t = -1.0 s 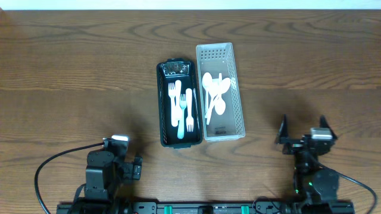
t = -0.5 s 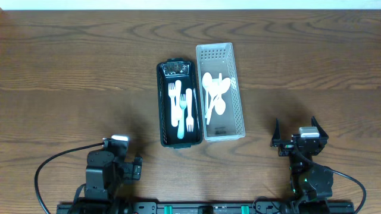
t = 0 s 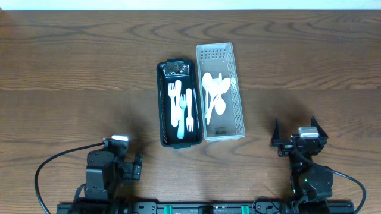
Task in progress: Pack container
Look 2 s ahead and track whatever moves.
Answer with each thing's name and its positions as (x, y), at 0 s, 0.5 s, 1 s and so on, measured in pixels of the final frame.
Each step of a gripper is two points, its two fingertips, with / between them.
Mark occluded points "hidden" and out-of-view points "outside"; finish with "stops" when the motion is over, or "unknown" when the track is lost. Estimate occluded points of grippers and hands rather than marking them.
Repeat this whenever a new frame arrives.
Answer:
robot's left gripper: (106, 148)/(137, 153) (106, 149)/(137, 153) (97, 118)/(134, 121) (105, 122)/(138, 123) (105, 122)/(138, 123)

